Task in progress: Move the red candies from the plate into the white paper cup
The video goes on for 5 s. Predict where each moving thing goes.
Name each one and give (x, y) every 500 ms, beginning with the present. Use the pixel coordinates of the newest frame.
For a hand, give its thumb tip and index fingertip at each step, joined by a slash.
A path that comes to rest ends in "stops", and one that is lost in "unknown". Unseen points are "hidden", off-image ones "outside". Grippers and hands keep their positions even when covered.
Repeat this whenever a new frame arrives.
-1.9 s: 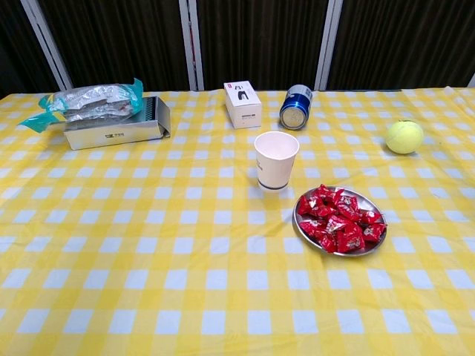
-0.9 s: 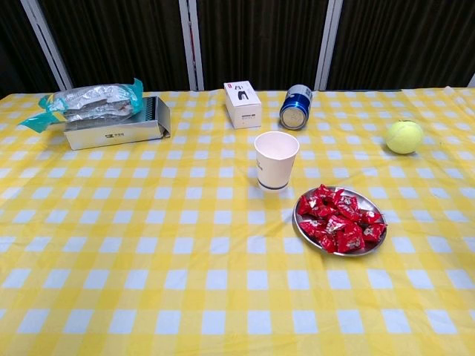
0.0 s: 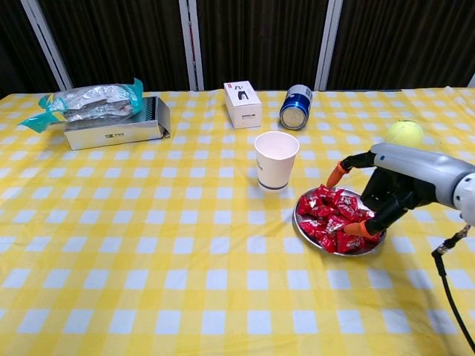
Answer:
red wrapped candy: (350, 239) (350, 239) (350, 239) (351, 238) (352, 236) (353, 232) (362, 215) (370, 179) (345, 137) (304, 116) (284, 130)
red wrapped candy: (338, 225) (338, 225) (338, 225) (337, 224) (335, 223) (330, 223) (324, 223) stops
red wrapped candy: (326, 241) (326, 241) (326, 241) (328, 242) (328, 241) (327, 242) (334, 241) stops
red wrapped candy: (324, 212) (324, 212) (324, 212) (323, 212) (323, 211) (325, 212) (334, 217) (339, 219) stops
red wrapped candy: (374, 232) (374, 232) (374, 232) (374, 233) (374, 236) (375, 235) (373, 223) (373, 217) stops
robot hand with orange fingertips: (344, 229)/(328, 187) (324, 230)/(313, 192) (333, 234)/(319, 170) (340, 241)/(322, 192) (340, 243)/(330, 206) (335, 237)/(345, 218) (330, 207)/(350, 202) (332, 165)/(357, 164) (310, 122)/(333, 119) (271, 103)/(292, 98) (253, 117)/(272, 114)

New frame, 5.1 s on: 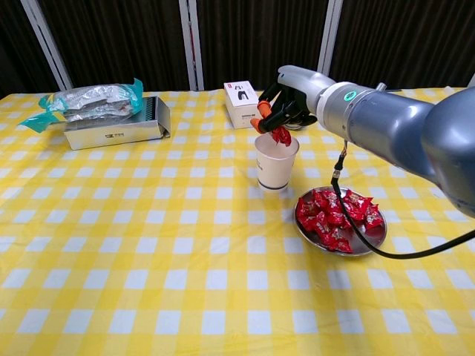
robot hand with orange fingertips: (251, 121)/(269, 119) (251, 125)/(267, 124) (255, 126)/(271, 120) (255, 139)/(257, 113) (255, 132)/(255, 102) (339, 136)/(322, 83) (406, 211)/(375, 152) (366, 235)/(341, 177) (349, 243)/(325, 185) (341, 246)/(318, 191) (334, 246)/(315, 197)

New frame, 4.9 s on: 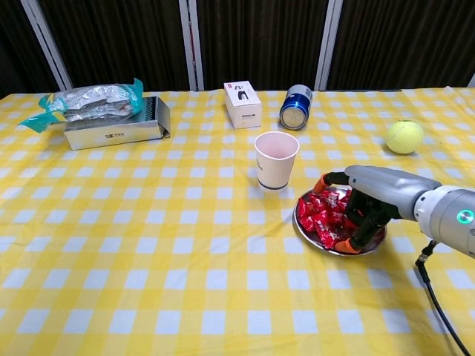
red wrapped candy: (321, 222) (320, 223) (316, 215) (327, 173) (323, 132) (299, 113) (288, 122) (286, 125) (281, 138) (277, 154) (277, 154)
red wrapped candy: (307, 208) (304, 207) (285, 211) stops
red wrapped candy: (330, 239) (328, 239) (355, 234) stops
robot hand with orange fingertips: (335, 246)/(314, 193) (329, 245)/(320, 213) (317, 225)/(330, 211) (324, 183)/(339, 170) (318, 144)/(334, 131) (295, 125)/(309, 113) (285, 134)/(299, 123) (283, 136)/(297, 125) (282, 140)/(287, 122) (280, 143)/(275, 119) (325, 157)/(312, 123)

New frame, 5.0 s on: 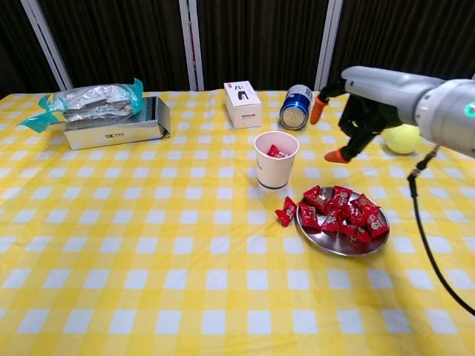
red wrapped candy: (355, 234) (355, 234) (355, 234) (354, 233) (351, 226) (344, 207) (325, 133) (295, 119) (283, 149) (281, 156) (281, 156)
robot hand with orange fingertips: (325, 157)/(312, 123) (365, 218)/(349, 176) (361, 237)/(344, 186) (355, 245)/(343, 200) (349, 238)/(350, 213) (342, 217)/(350, 200) (319, 145)/(329, 127) (290, 130)/(299, 115) (281, 140)/(281, 125) (285, 138)/(282, 123) (334, 189)/(321, 152)

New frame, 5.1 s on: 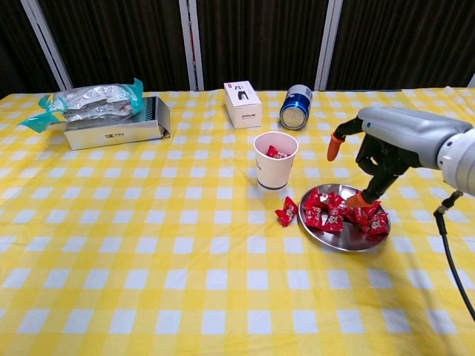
red wrapped candy: (333, 222) (333, 222) (333, 220) (334, 211) (331, 184) (322, 122) (299, 126) (285, 146) (279, 156) stops
robot hand with orange fingertips: (346, 202)/(330, 160) (347, 227)/(335, 188) (339, 228)/(332, 198) (336, 219)/(340, 206) (331, 193)/(338, 181) (322, 131)/(330, 118) (300, 134)/(306, 123) (299, 144)/(299, 129) (325, 165)/(321, 142) (373, 220)/(364, 187) (363, 230)/(355, 197)

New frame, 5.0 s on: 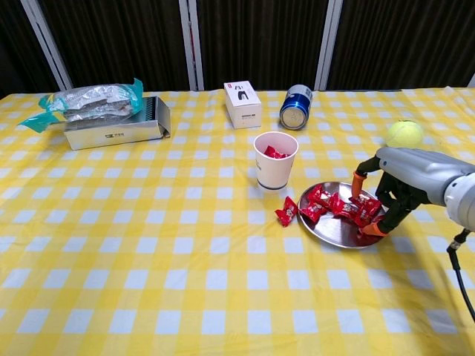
red wrapped candy: (373, 228) (378, 222) (374, 218) (368, 203) (353, 163) (309, 133) (281, 144) (272, 150) stops
robot hand with orange fingertips: (363, 230)/(355, 197) (366, 234)/(366, 209) (360, 224)/(363, 214) (353, 206)/(357, 202) (338, 166)/(343, 162) (295, 136)/(300, 133) (269, 147)/(273, 144) (266, 142)/(264, 125) (302, 191)/(285, 160) (320, 222)/(296, 183) (319, 231)/(295, 191)

